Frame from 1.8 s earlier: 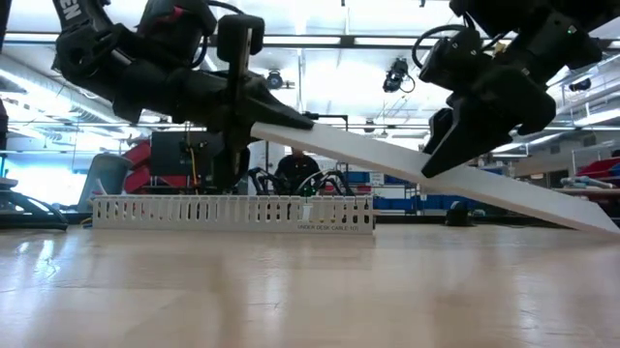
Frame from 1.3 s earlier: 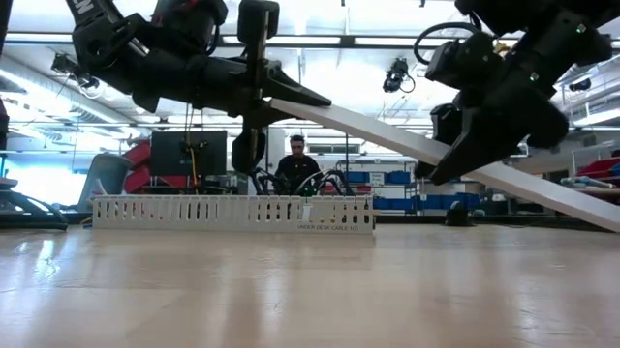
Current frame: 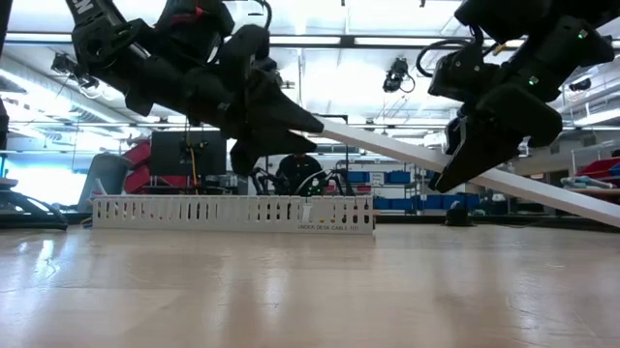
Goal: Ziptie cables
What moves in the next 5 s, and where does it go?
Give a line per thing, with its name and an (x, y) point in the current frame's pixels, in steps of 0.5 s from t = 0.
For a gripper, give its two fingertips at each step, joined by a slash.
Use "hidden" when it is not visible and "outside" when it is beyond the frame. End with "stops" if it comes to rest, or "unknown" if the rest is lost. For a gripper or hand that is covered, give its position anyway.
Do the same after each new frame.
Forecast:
long white duct cover: (467, 172) (471, 187) (475, 201) (479, 213) (479, 213) (479, 213) (469, 214) stops
white slotted cable duct: (232, 214) (232, 214) (232, 214) (232, 214) (232, 214) (232, 214) (220, 214) stops
robot's left gripper: (317, 147)/(321, 131) (304, 174)/(307, 164) (306, 170)/(308, 162) (309, 164)/(312, 155) (309, 164)/(312, 154) (310, 163)/(312, 154) (308, 165)/(311, 155) (307, 168)/(310, 158) (304, 172)/(307, 163) (281, 190)/(284, 189) (237, 204)/(240, 205)
robot's right gripper: (436, 187)/(430, 185) (461, 204)/(456, 202) (478, 218)/(473, 215) (469, 217)/(466, 213) (433, 198)/(431, 193) (406, 184)/(404, 183) (383, 218)/(384, 210) (395, 206)/(394, 201) (399, 188)/(398, 186) (380, 175)/(381, 175) (381, 174)/(381, 174)

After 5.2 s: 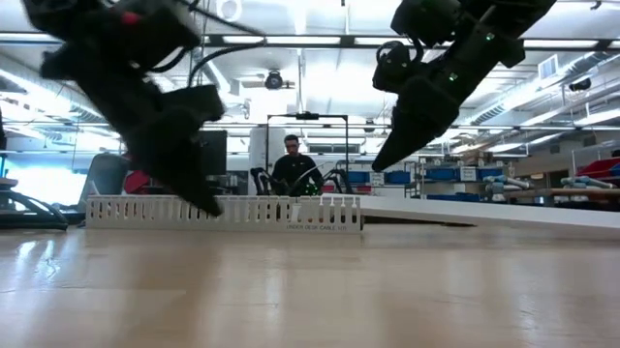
robot's left gripper: (212, 214)/(215, 215) (184, 226)/(188, 230) (206, 222)/(207, 227) (215, 228)/(213, 231) (253, 184)/(253, 180) (274, 153)/(274, 146) stops
robot's right gripper: (374, 169)/(374, 169) (368, 165)/(369, 167) (367, 164)/(368, 167) (368, 165)/(370, 168) (365, 165)/(368, 168) (375, 166)/(375, 173) (397, 188)/(398, 183) (400, 213)/(400, 201) (398, 222)/(400, 208) stops

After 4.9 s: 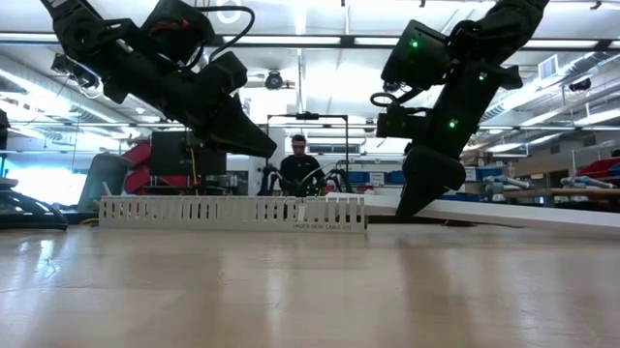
long white duct cover: (477, 213) (477, 213) (477, 212) (478, 198) (480, 188) (482, 190) (486, 190) stops
robot's left gripper: (273, 155)/(275, 149) (273, 155)/(275, 149) (277, 149)/(278, 143) (276, 150)/(278, 144) (276, 150)/(278, 144) (276, 150)/(278, 144) (279, 145)/(280, 139) (280, 161)/(281, 158) (306, 165)/(306, 165) (317, 184)/(315, 185) (317, 183)/(317, 183)
robot's right gripper: (398, 219)/(399, 211) (398, 219)/(399, 211) (398, 219)/(399, 211) (395, 211)/(397, 203) (409, 193)/(406, 190) (409, 192)/(404, 195) (418, 195)/(413, 201) (420, 197)/(414, 201) (424, 200)/(418, 203) stops

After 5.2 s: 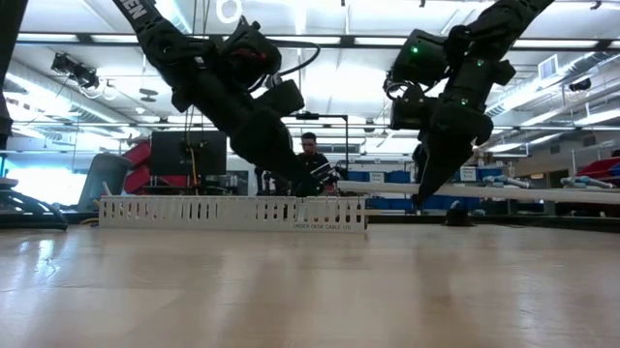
long white duct cover: (487, 192) (482, 199) (470, 215) (465, 215) (465, 215) (465, 215) (465, 215) (474, 192) (480, 190) (480, 203) (478, 206)
robot's left gripper: (314, 186)/(314, 185) (314, 186)/(314, 185) (314, 186)/(314, 185) (314, 186)/(315, 185) (322, 156)/(323, 152) (313, 162)/(314, 157) (309, 163)/(311, 156) (308, 165)/(309, 157) (294, 152)/(297, 144) (217, 180)/(219, 170) (190, 212)/(197, 209)
robot's right gripper: (421, 198)/(415, 202) (417, 197)/(412, 201) (415, 194)/(408, 199) (412, 194)/(406, 198) (399, 189)/(397, 193) (416, 194)/(416, 197) (434, 211)/(434, 211) (416, 186)/(416, 186) (415, 177)/(415, 177) (409, 182)/(409, 182) (420, 207)/(420, 207)

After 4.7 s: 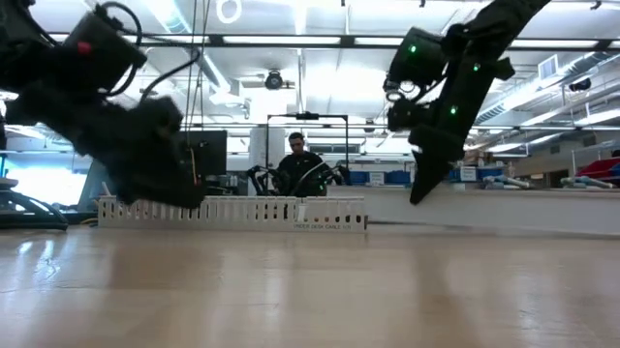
long white duct cover: (480, 210) (477, 204) (502, 198) (500, 216) (477, 216) (480, 236) stops
white slotted cable duct: (232, 214) (250, 215) stops
robot's left gripper: (195, 209)/(199, 202) (192, 209)/(200, 208) (221, 180)/(227, 173) (224, 176)/(229, 169) (222, 180)/(227, 174) (220, 183)/(225, 177) stops
robot's right gripper: (413, 200)/(413, 200) (424, 196)/(424, 196) (457, 186)/(457, 186) (456, 224)/(457, 221) (426, 218)/(431, 218) (431, 179)/(434, 184) (445, 199)/(447, 201) (458, 254)/(460, 246) (457, 265)/(459, 257) (455, 264)/(459, 257) (455, 233)/(463, 232)

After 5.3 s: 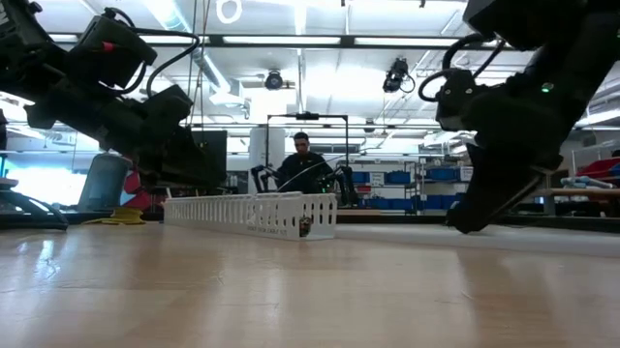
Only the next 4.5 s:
robot's right gripper: (459, 229)/(464, 230) (456, 227)/(460, 227) (470, 231)/(475, 237) (475, 234)/(481, 238) (495, 241)/(497, 245) (494, 234)/(499, 240) (499, 229)/(507, 241) (514, 270)/(509, 259) (485, 272)/(491, 256) (473, 266)/(481, 254)

